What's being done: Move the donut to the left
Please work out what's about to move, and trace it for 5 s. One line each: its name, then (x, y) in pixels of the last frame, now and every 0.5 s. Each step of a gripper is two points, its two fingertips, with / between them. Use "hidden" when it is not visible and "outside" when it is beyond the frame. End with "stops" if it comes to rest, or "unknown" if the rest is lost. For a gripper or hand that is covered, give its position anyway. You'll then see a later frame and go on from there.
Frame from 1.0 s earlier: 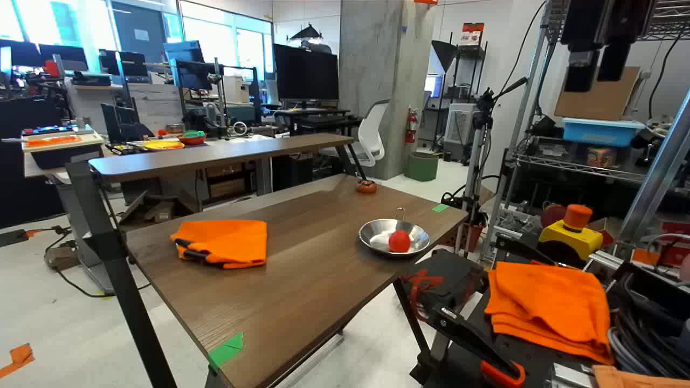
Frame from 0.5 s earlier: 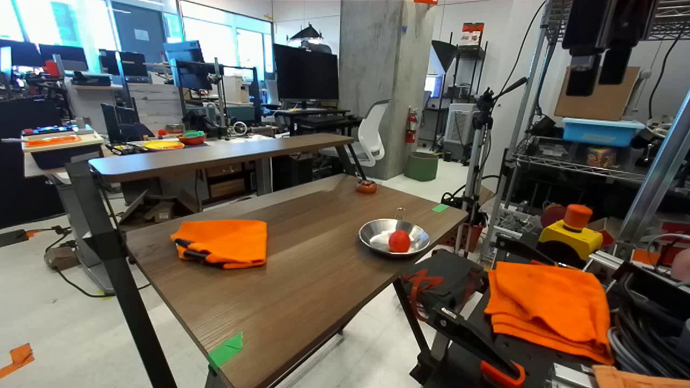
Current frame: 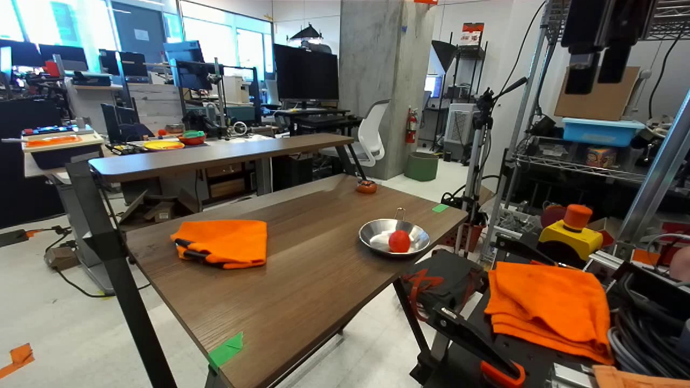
gripper: (609, 85)/(579, 95) (546, 54)/(508, 53) (490, 69)/(455, 69) (442, 99)/(409, 99) (415, 125)/(384, 124) (388, 153)/(357, 151) (381, 174)/(351, 172) (384, 186)/(355, 184) (387, 185)/(361, 183) (394, 190)/(369, 191) (386, 182)/(366, 182)

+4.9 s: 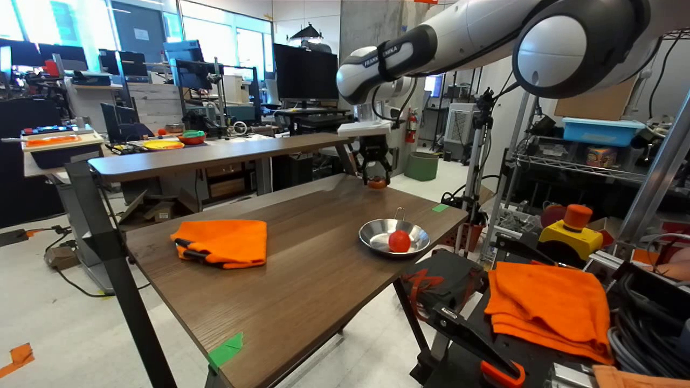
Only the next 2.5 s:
brown toy donut: (376, 183) (360, 169) (353, 186) (323, 198) (318, 202) (318, 202)
gripper: (387, 184)/(367, 185) (371, 170)/(350, 170) (363, 187)/(342, 189) (334, 197)/(311, 199) (330, 202)/(306, 205) (329, 198)/(294, 203)

